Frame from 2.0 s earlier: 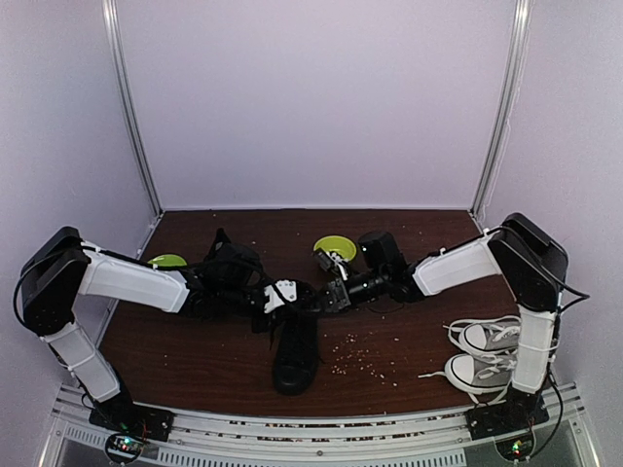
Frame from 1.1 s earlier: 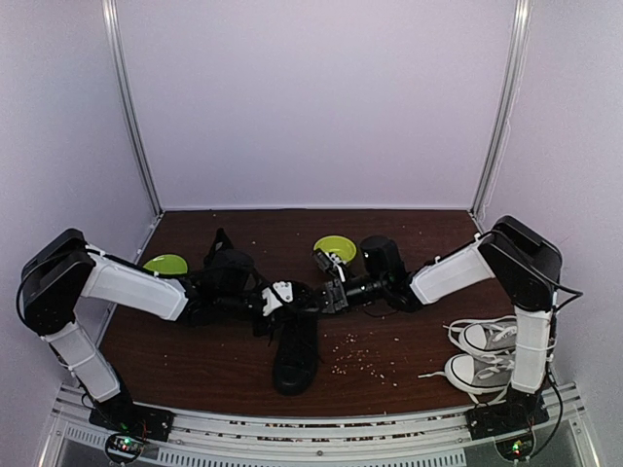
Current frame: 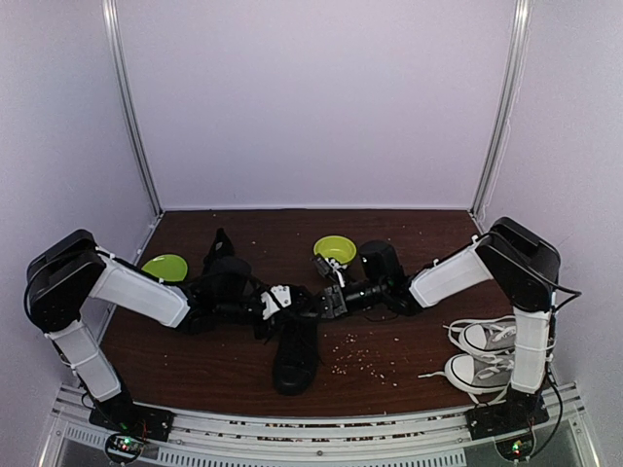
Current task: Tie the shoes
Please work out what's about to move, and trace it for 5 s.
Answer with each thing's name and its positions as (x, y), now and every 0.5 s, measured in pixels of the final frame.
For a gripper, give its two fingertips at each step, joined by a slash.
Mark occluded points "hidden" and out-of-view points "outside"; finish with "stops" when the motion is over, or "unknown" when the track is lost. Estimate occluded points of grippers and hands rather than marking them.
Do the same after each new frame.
left gripper: (297, 313)/(294, 321) (297, 313)/(294, 321) (296, 314)/(293, 322) (295, 316)/(293, 321) (291, 318)/(290, 321) (290, 314)/(289, 317) (290, 316)/(289, 319) (285, 319)/(284, 322) (273, 319)/(272, 322) (273, 320)/(272, 323) (268, 326)/(267, 329)
right gripper: (303, 310)/(305, 318) (305, 313)/(307, 320) (301, 316)/(303, 320) (304, 316)/(305, 319) (307, 315)/(308, 318) (309, 314)/(310, 317) (312, 310)/(313, 313) (313, 310)/(314, 313) (311, 311)/(312, 314) (313, 310)/(314, 313) (319, 316)/(320, 319)

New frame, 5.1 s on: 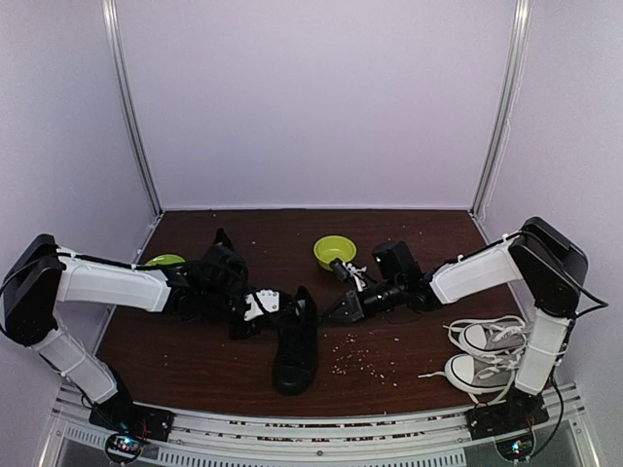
left gripper: (266, 328)/(265, 331) (267, 329)/(266, 332) (270, 320)/(269, 323) (270, 322)/(269, 325) (260, 328)/(257, 331) (261, 338)/(255, 344) (273, 335)/(265, 342) (277, 333)/(268, 341) (273, 337)/(263, 345) (270, 342)/(259, 349) (269, 345)/(257, 353)
right gripper: (321, 318)/(322, 321) (332, 324)/(333, 327) (335, 327)/(336, 330) (333, 327)/(334, 330) (327, 320)/(328, 323) (326, 315)/(327, 318) (325, 312)/(326, 315) (323, 314)/(325, 318) (322, 318)/(325, 322) (320, 322)/(325, 327) (318, 327)/(324, 333)

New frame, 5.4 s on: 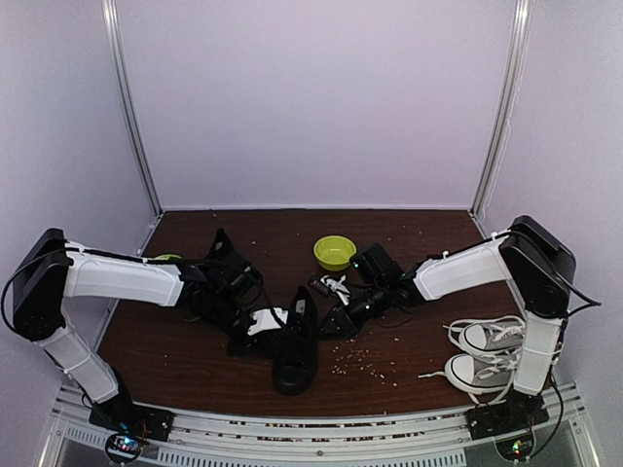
left gripper: (269, 348)/(256, 355) (268, 346)/(256, 353) (269, 344)/(258, 351) (275, 342)/(267, 348) (275, 340)/(270, 346) (277, 333)/(273, 338) (272, 323)/(269, 327) (267, 314)/(265, 317) (263, 313)/(261, 316) (260, 312)/(258, 315) (255, 313)/(246, 317)

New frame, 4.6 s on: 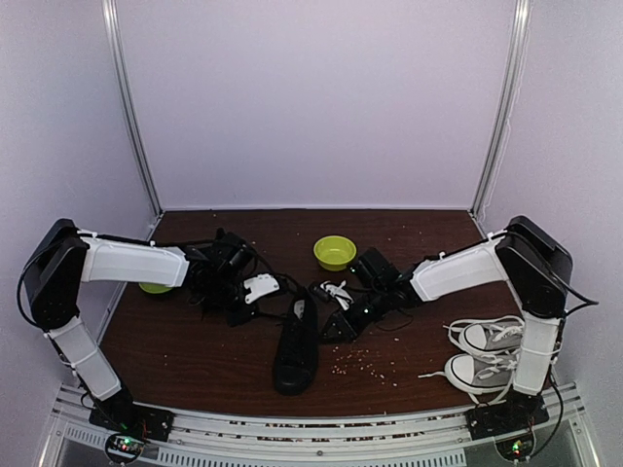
left gripper: (259, 312)/(257, 315) (254, 313)/(242, 317) (272, 338)/(262, 345) (277, 333)/(267, 340) (281, 327)/(271, 335) (280, 329)/(270, 337) (273, 342)/(265, 348) (273, 346)/(265, 352) (274, 341)/(268, 346) (274, 342)/(271, 346) (275, 337)/(273, 341)
right gripper: (318, 339)/(320, 341) (319, 324)/(326, 328) (297, 305)/(305, 312) (294, 307)/(301, 314) (293, 311)/(299, 317) (294, 311)/(298, 314) (293, 301)/(295, 304) (292, 293)/(294, 296) (301, 301)/(303, 304) (306, 324)/(308, 327) (308, 326)/(310, 328)

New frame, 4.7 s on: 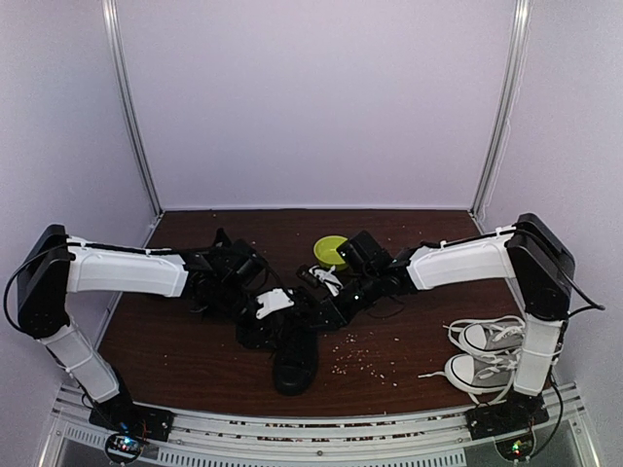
left gripper: (275, 342)/(273, 346) (275, 332)/(273, 335) (269, 332)/(267, 335) (263, 333)/(261, 336) (264, 335)/(259, 338) (272, 348)/(266, 352) (267, 343)/(261, 346) (265, 336)/(260, 339) (270, 325)/(266, 328) (272, 323)/(268, 326) (270, 325)/(264, 329)
right gripper: (308, 326)/(310, 329) (308, 325)/(310, 328) (314, 335)/(316, 338) (318, 341)/(320, 344) (318, 341)/(320, 343) (318, 340)/(320, 342) (318, 338)/(320, 341) (318, 337)/(320, 340) stops

